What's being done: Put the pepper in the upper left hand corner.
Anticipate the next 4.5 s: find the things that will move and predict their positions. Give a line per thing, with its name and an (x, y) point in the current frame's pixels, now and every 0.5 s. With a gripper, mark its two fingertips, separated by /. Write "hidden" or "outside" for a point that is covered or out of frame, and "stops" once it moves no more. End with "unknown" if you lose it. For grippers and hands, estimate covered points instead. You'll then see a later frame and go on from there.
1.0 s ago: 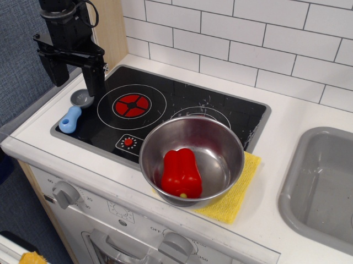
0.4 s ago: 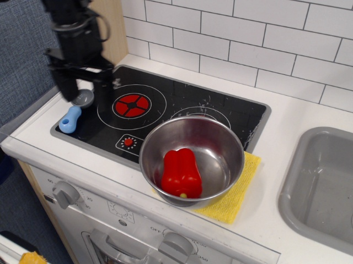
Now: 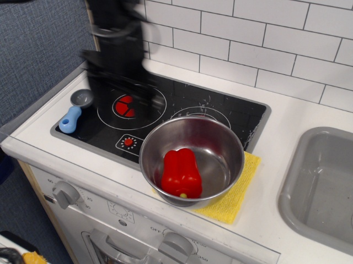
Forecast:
red bell pepper: (181, 173) (180, 173) (176, 173) (174, 162) (168, 112) (146, 51) (139, 63) (132, 65) (125, 63) (120, 62)
black robot gripper: (101, 109)/(140, 122) (147, 147)/(188, 171) (148, 169)/(192, 189) (149, 167)/(194, 186) (145, 117)/(188, 134) (126, 57)/(161, 71) (122, 67)/(152, 80) (111, 61)/(141, 73) (97, 48)/(128, 58) (85, 37)/(117, 46)

